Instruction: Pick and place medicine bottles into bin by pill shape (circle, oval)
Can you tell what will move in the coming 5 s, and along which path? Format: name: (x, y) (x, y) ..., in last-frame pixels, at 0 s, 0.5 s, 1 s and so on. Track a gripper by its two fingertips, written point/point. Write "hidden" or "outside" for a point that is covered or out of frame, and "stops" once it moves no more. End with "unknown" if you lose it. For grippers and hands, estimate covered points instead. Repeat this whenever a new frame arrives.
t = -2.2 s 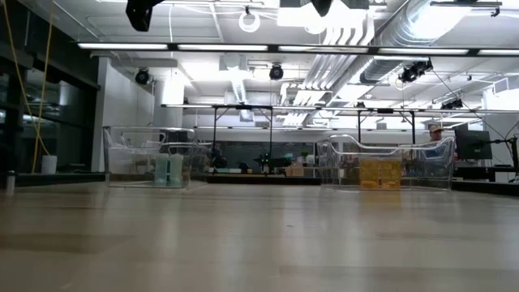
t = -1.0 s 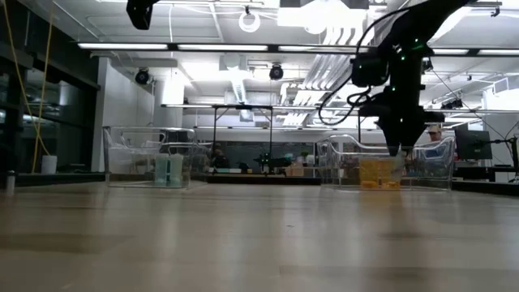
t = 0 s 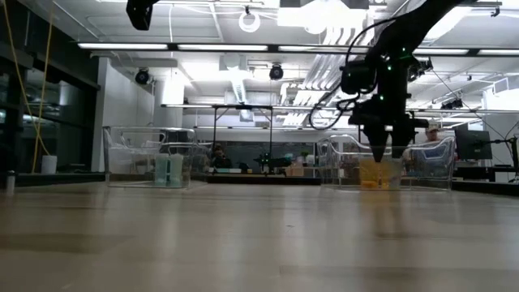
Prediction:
robot's right gripper: (378, 162)/(394, 162) (337, 83)/(348, 98) outside/(338, 26) outside/(340, 14) outside/(340, 14) outside/(340, 14) outside/(340, 17) outside/(341, 20) outside/(342, 26) outside/(342, 28) (350, 1)/(343, 30)

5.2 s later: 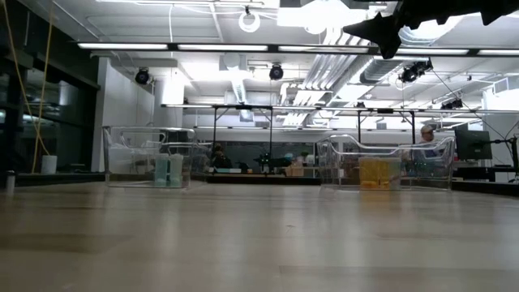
orange pill bottle: hidden hidden hidden (229, 53) (242, 60) (248, 54) (253, 47) (282, 39) (313, 25) (332, 25) (345, 64)
robot's left gripper: outside outside (165, 10)/outside (227, 59)/(229, 46) (240, 56)/(245, 42) (249, 44)/(254, 30) (249, 44)/(254, 29) (242, 27)/(246, 7) outside outside outside
robot's right gripper: (350, 1)/(343, 30) (350, 1)/(343, 30) outside/(337, 25) (287, 18)/(288, 41) (250, 47)/(258, 61) (246, 48)/(254, 64) (247, 52)/(253, 61) (270, 47)/(274, 56) (307, 31)/(309, 45) outside/(314, 14) outside/(314, 16)

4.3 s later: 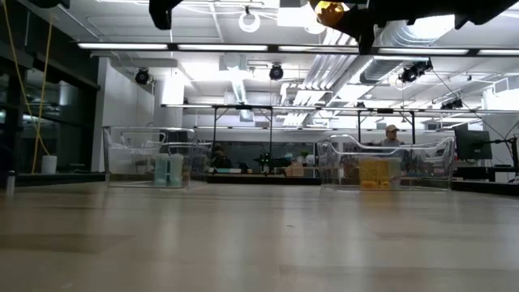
orange pill bottle: (328, 10) (340, 48) (352, 87) (359, 122) (360, 144) (360, 161) (358, 172) (358, 178) stops
robot's right gripper: (315, 0)/(315, 18) outside/(314, 14) (329, 56)/(338, 63) (351, 138)/(362, 141) (355, 163)/(366, 163) (355, 162)/(368, 164) (345, 129)/(360, 135) outside/(316, 16) outside/(299, 10) stops

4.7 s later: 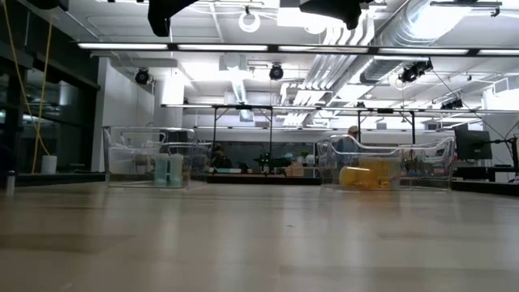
pale teal pill bottle: hidden hidden hidden hidden hidden hidden hidden (364, 70) (249, 30) (228, 9) (226, 10)
robot's left gripper: outside outside outside (208, 0)/outside (208, 0)/outside (208, 1)/outside (208, 1)/outside (211, 4)/outside (221, 20)/outside (230, 37)/(230, 17) (231, 31)/(231, 18)
robot's right gripper: outside/(299, 9) outside/(300, 9) (397, 11)/(394, 44) outside outside outside outside (355, 54)/(359, 63) (255, 18)/(256, 25) outside/(240, 7) (240, 1)/(240, 9)

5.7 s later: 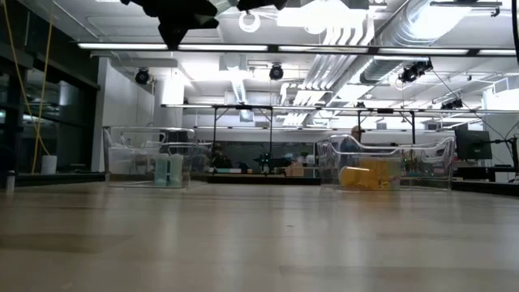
pale teal pill bottle: (217, 5) hidden hidden hidden hidden (163, 119) (166, 150) (164, 179) stops
robot's left gripper: (221, 26)/(220, 18) outside (181, 3)/outside outside (178, 22)/(181, 15) (163, 121)/(166, 118) (161, 151)/(164, 150) (160, 151)/(165, 150) (184, 77)/(191, 66) outside outside
robot's right gripper: outside/(241, 10) (297, 9)/(296, 25) outside/(306, 12) stops

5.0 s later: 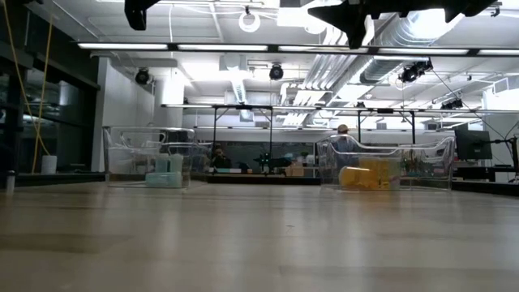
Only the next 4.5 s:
teal bottle with dark pills: hidden hidden hidden hidden hidden hidden hidden (157, 20) (210, 21) (232, 21)
robot's left gripper: outside outside (169, 9)/outside (62, 70)/outside (26, 131)/outside (15, 156)/outside (6, 153)/outside (135, 45)/(122, 38) (212, 14)/(211, 4) (227, 20)/(228, 10)

